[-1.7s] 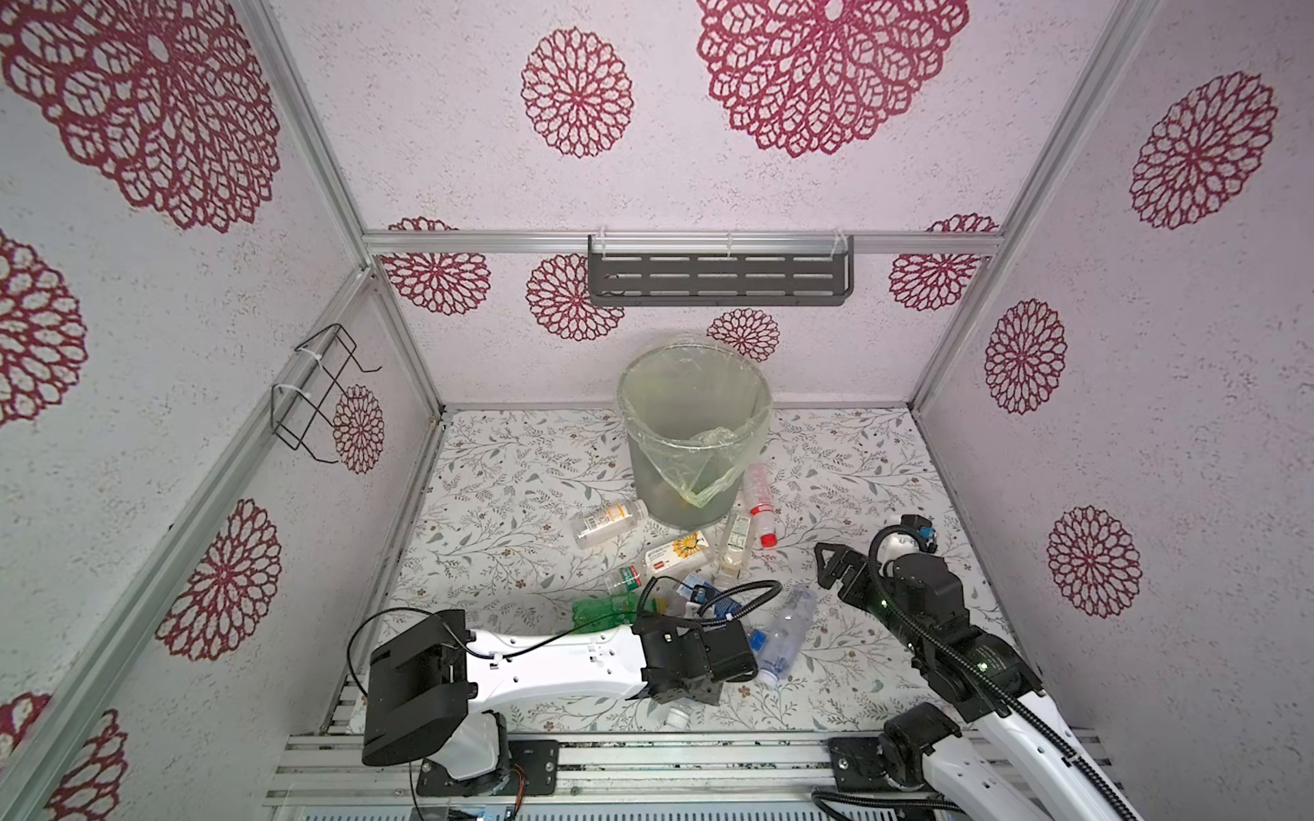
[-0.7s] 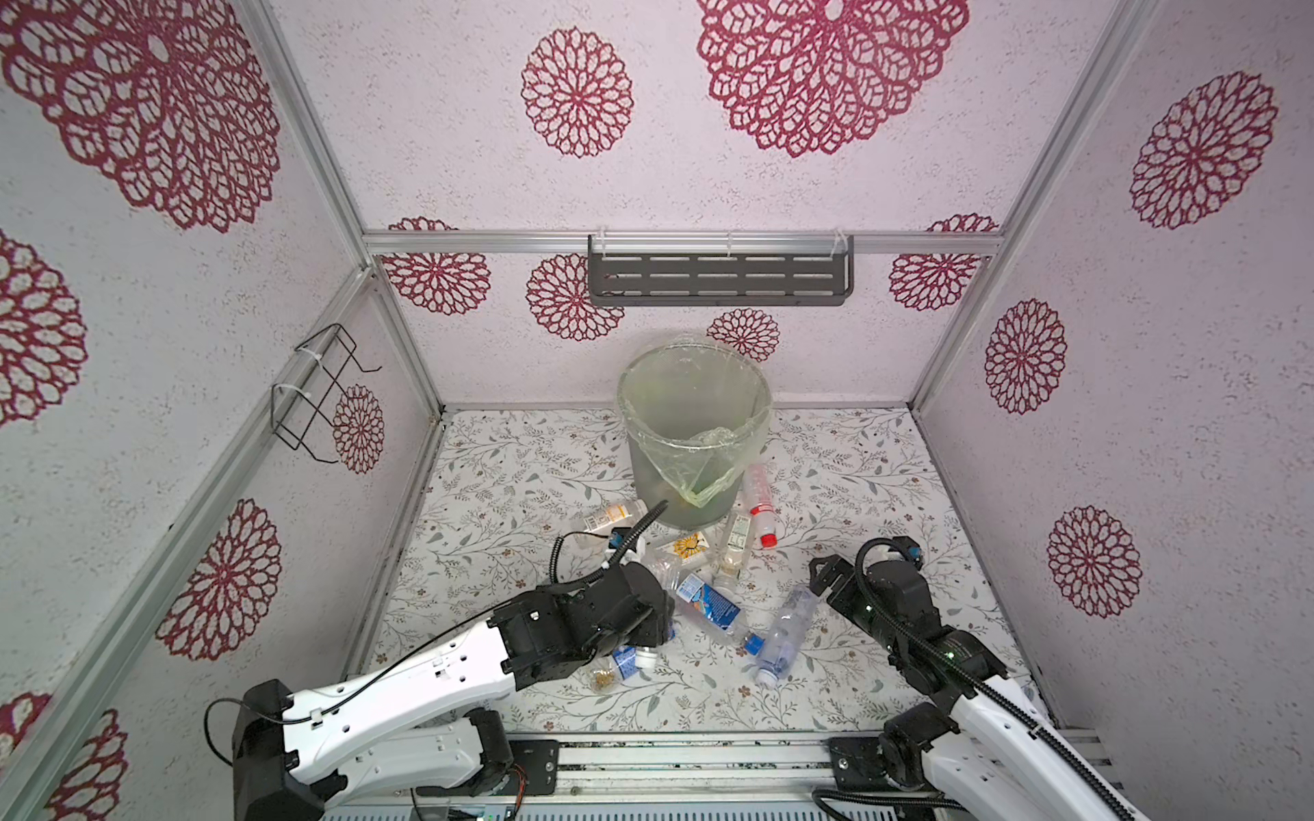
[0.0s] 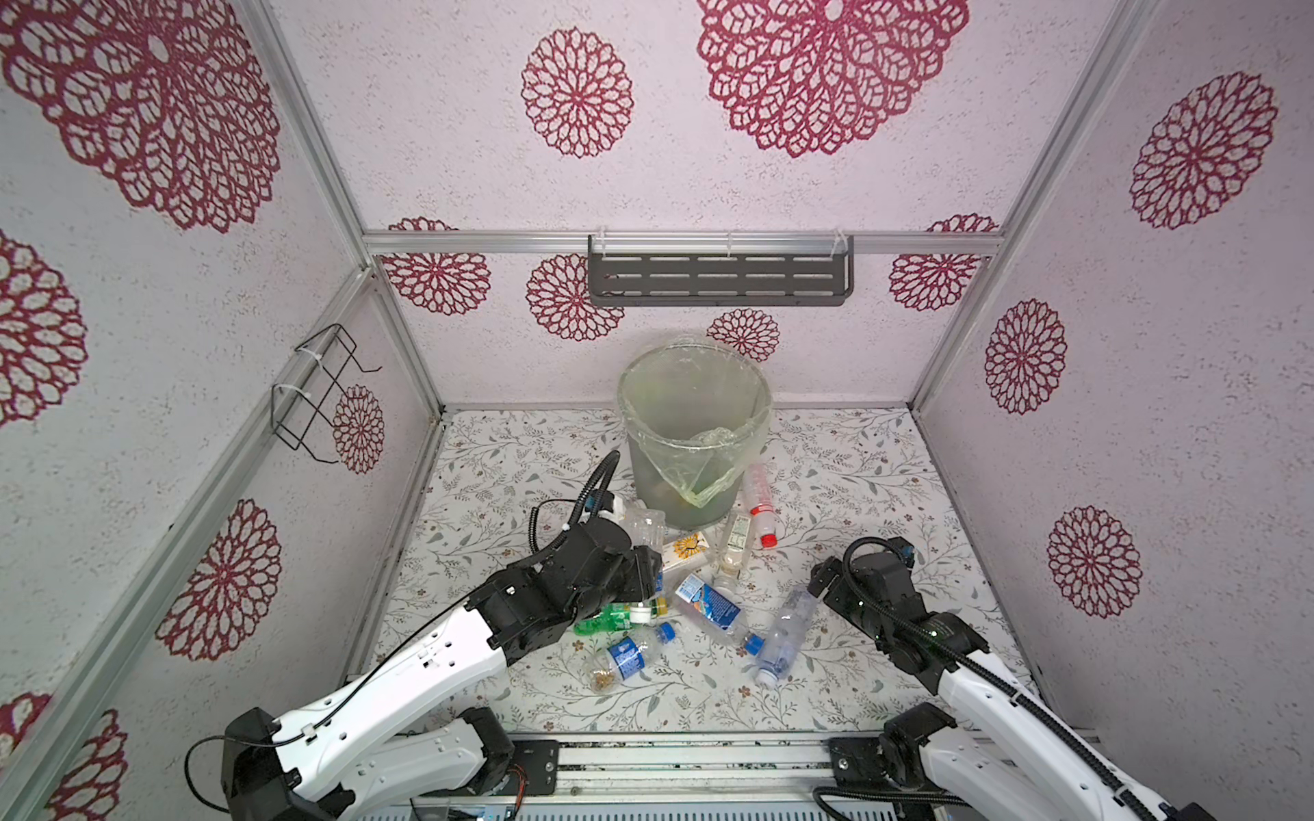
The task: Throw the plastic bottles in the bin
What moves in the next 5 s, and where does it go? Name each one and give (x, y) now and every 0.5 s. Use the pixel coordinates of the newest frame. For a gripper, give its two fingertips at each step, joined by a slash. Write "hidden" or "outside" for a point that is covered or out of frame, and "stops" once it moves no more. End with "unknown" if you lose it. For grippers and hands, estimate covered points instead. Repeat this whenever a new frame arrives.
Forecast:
clear bottle with white cap and small label: (643, 552) (622, 539) (602, 526) (624, 492) (657, 452) (684, 421) hidden hidden hidden hidden hidden
robot's left gripper: (625, 561)/(658, 558) (607, 533)/(639, 526) (582, 509)/(614, 502) (569, 518)/(601, 508) (629, 346)/(683, 327) (560, 365)/(617, 345) (556, 452)/(610, 435) (550, 501)/(602, 482) (547, 528)/(596, 507) (543, 544)/(593, 522) (542, 552)/(591, 530)

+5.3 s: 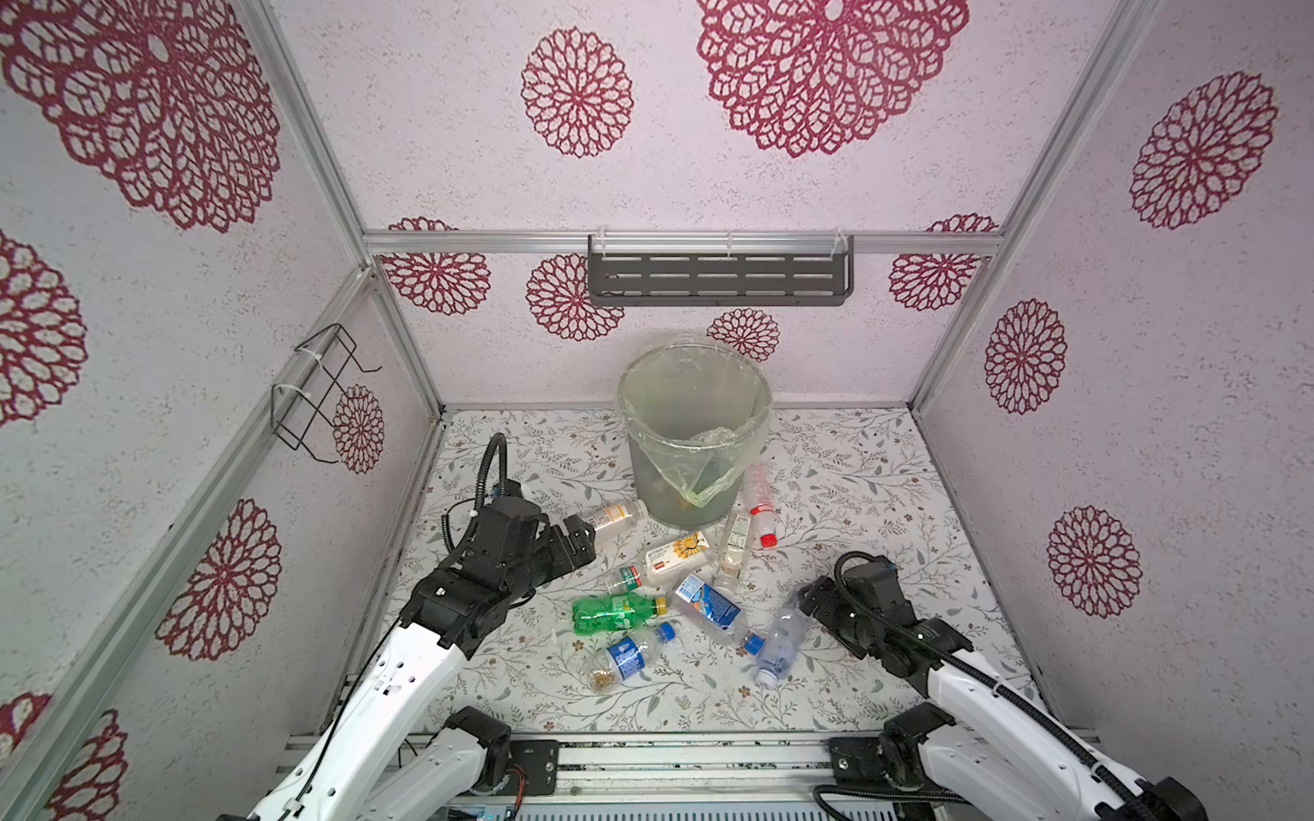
clear bluish bottle: (784, 634) (784, 636) (783, 638) (782, 638) (784, 633) (787, 623) (789, 613) (786, 594) (778, 568) (771, 534) (772, 526)
robot's right gripper: (800, 593)/(835, 623) (790, 591)/(822, 621) (786, 594)/(814, 621) (784, 595)/(806, 616) (789, 594)/(808, 614) (794, 587)/(814, 607) (796, 574)/(815, 593) (795, 545)/(813, 563) (788, 512)/(805, 530) (784, 480)/(799, 497) (786, 459)/(799, 474)

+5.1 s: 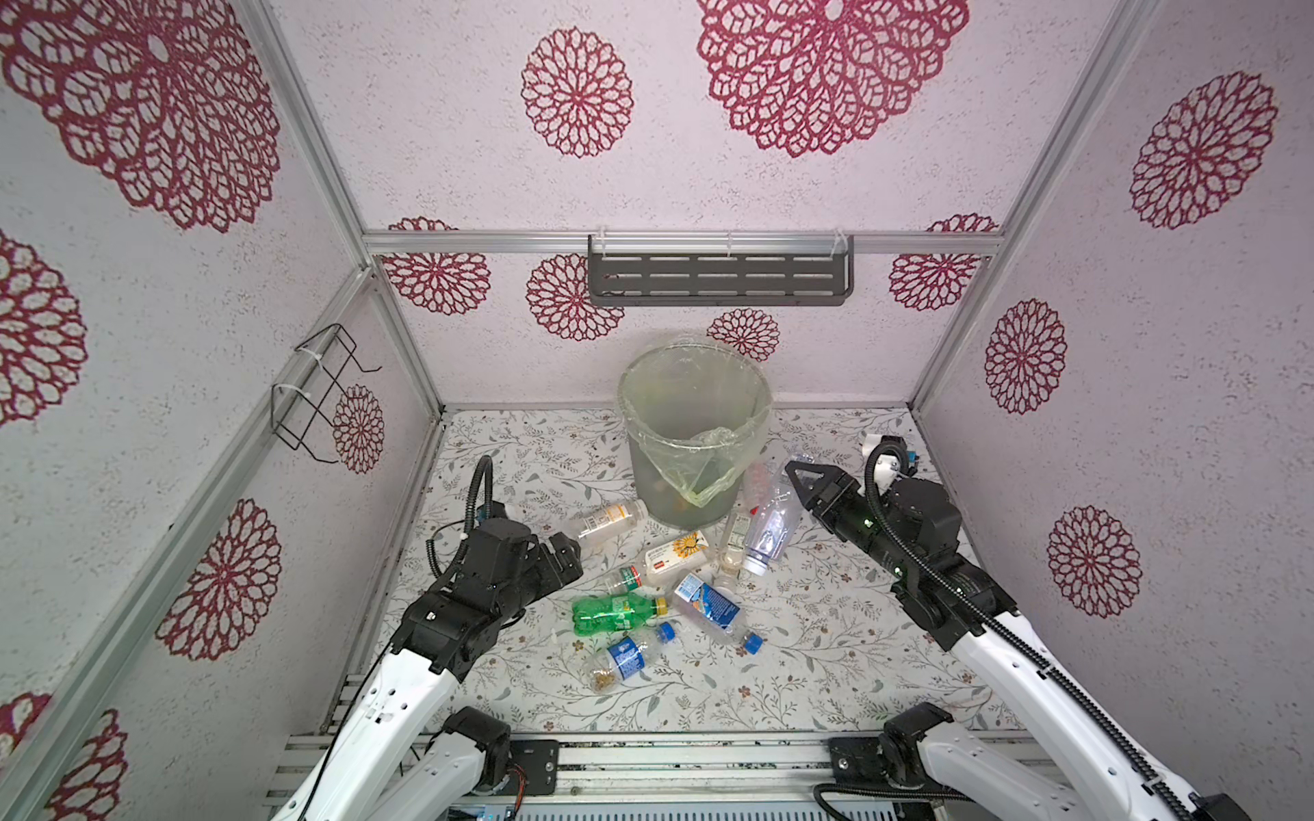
clear bluish bottle: (772, 525) (735, 419) (719, 425) (704, 431) (688, 437) stops
robot's left gripper: (528, 572)/(577, 546) (528, 572)/(576, 546) (521, 564)/(571, 538) (527, 571)/(576, 545) (539, 585)/(585, 561) (553, 594)/(598, 572) (573, 610)/(622, 598) (578, 630)/(630, 625) (580, 646)/(636, 647) (591, 650)/(646, 656) (599, 657)/(652, 668)
robot's right gripper: (787, 465)/(800, 480) (759, 361)/(770, 378) (703, 330)/(734, 363) (765, 404)/(803, 431) (770, 461)/(809, 486) (768, 508)/(809, 531) (770, 536)/(811, 556) (765, 535)/(806, 554) stops

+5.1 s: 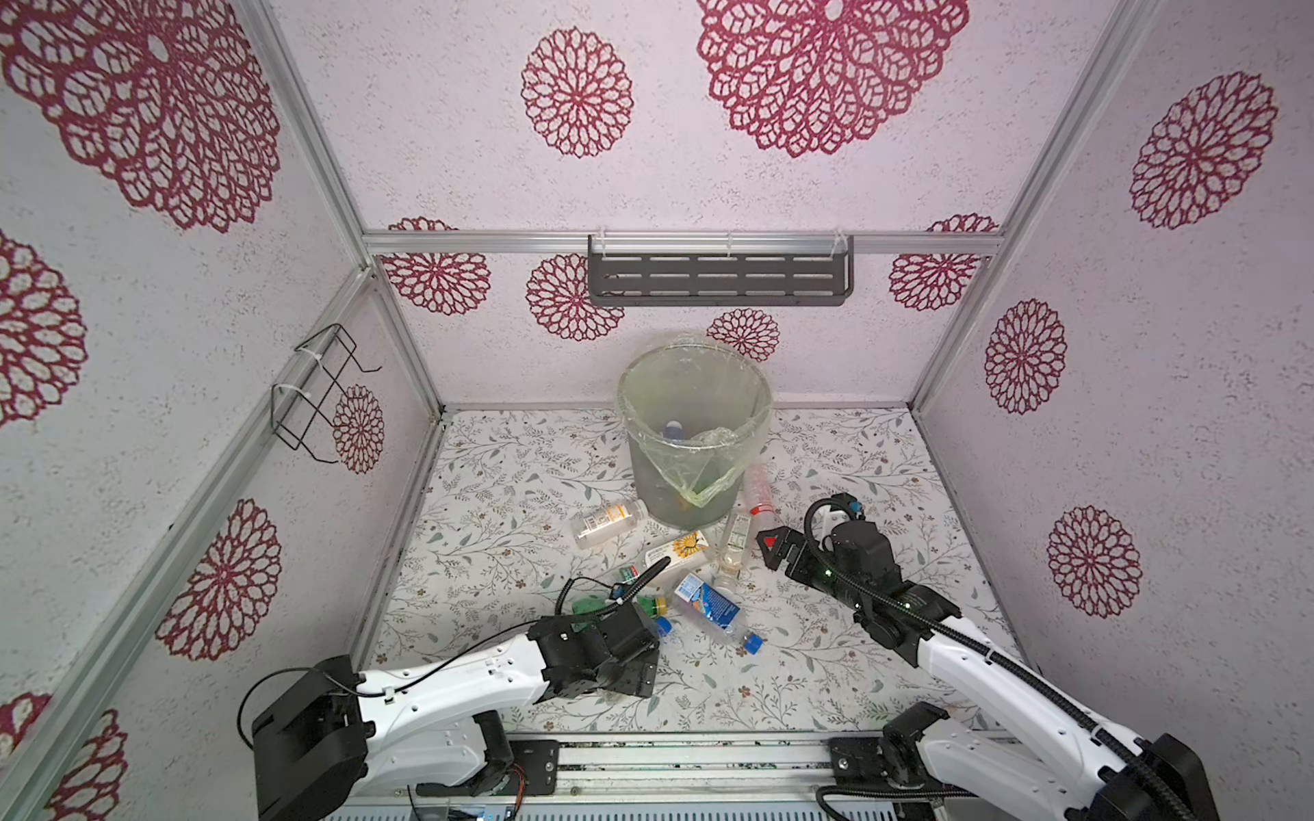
small bottle with blue label and cap: (630, 653) hidden hidden hidden (632, 615) (620, 581) (610, 557) (598, 535) (599, 493) (635, 426) (687, 428)
robot's left gripper: (601, 660)/(652, 671) (617, 665)/(658, 678) (621, 667)/(655, 677) (626, 649)/(658, 656) (623, 631)/(655, 636) (609, 599)/(638, 596) (604, 578)/(632, 573) (593, 548)/(619, 542) (586, 546)/(611, 538) (639, 369)/(683, 347) (584, 393)/(630, 368)
robot's right gripper: (759, 536)/(799, 555) (759, 538)/(800, 557) (762, 537)/(802, 556) (766, 536)/(805, 555) (766, 536)/(804, 557) (769, 538)/(807, 561) (773, 546)/(811, 570) (776, 546)/(815, 571) stops

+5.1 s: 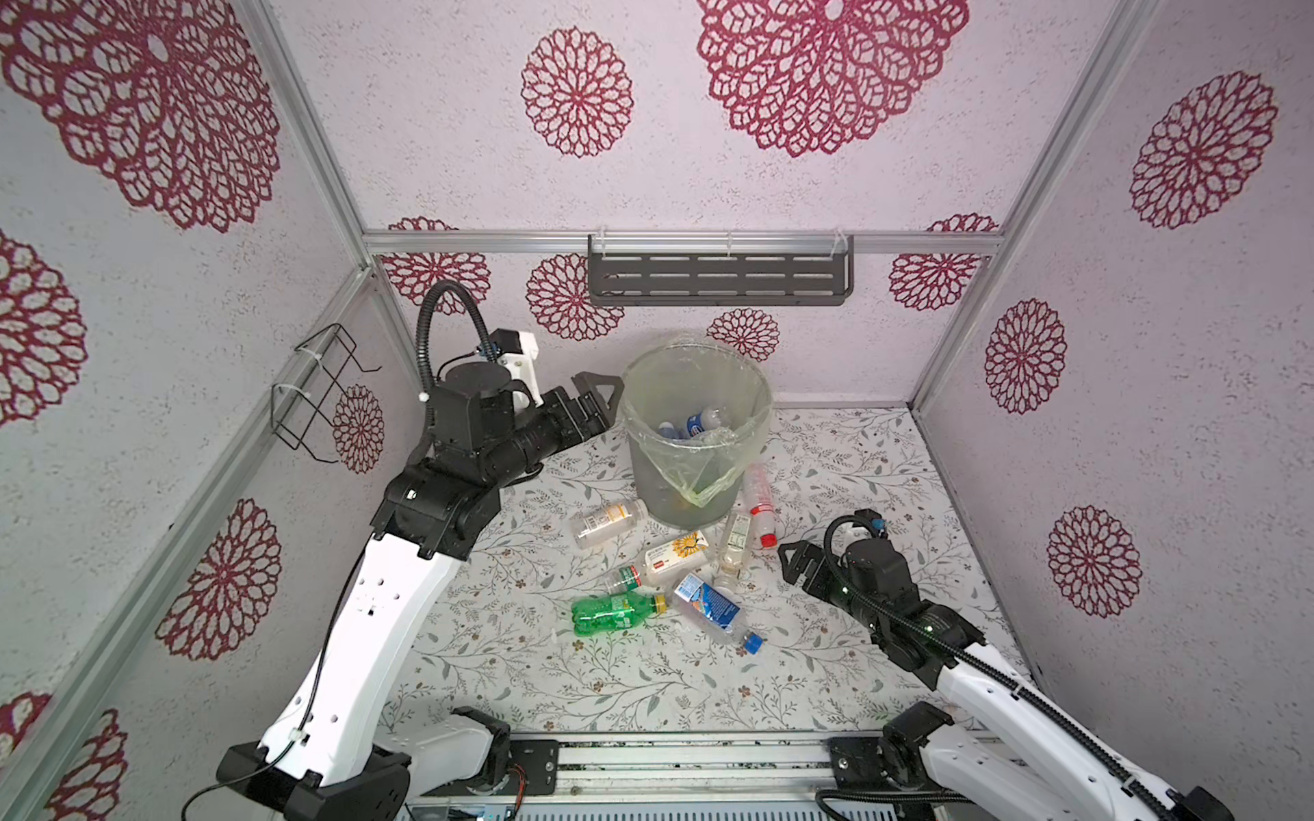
robot's left gripper: (572, 405)/(619, 382) (558, 493)/(605, 472) (554, 534)/(599, 512) (551, 555)/(595, 532) (546, 561)/(591, 538) (545, 563)/(589, 539) (544, 566)/(588, 542) stops
robot's right gripper: (781, 549)/(824, 570) (777, 547)/(823, 564) (764, 557)/(813, 564) (738, 568)/(789, 563) (720, 583)/(768, 570) (704, 607)/(749, 585) (700, 621)/(743, 593) (699, 631)/(740, 601) (694, 627)/(731, 599) (698, 621)/(723, 601) (697, 611)/(723, 592)

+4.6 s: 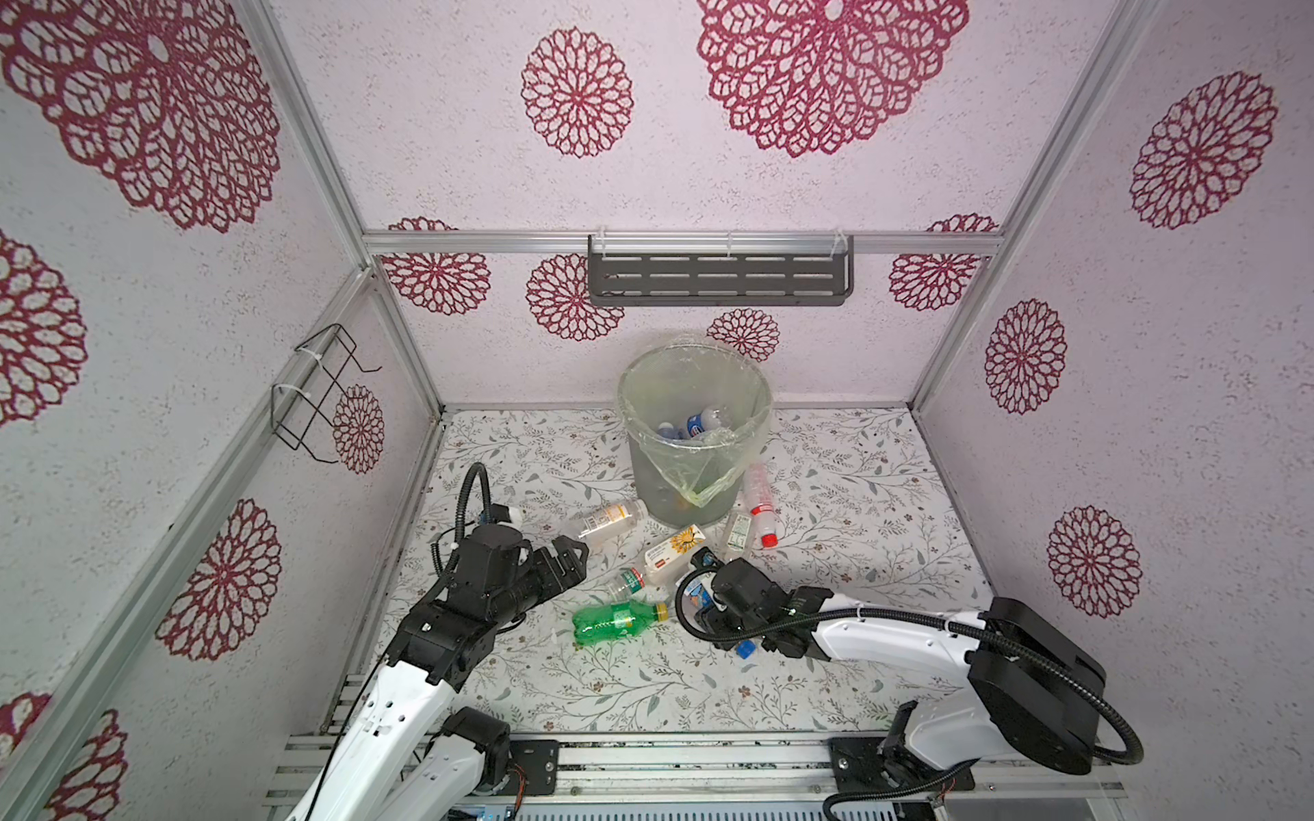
large square bottle with blue cap: (717, 612) (714, 600) (714, 593) (719, 585) (735, 571) (756, 568) (772, 563) (760, 488) (724, 383) (698, 443) (698, 443)
robot's right gripper: (697, 620)/(722, 600) (698, 611)/(725, 592) (702, 605)/(729, 589) (703, 595)/(729, 582) (724, 578)/(748, 568) (750, 565)/(773, 559) (762, 572)/(786, 568) (738, 508)/(765, 503) (703, 337)/(753, 351) (751, 397)/(799, 407) (767, 465)/(815, 470)

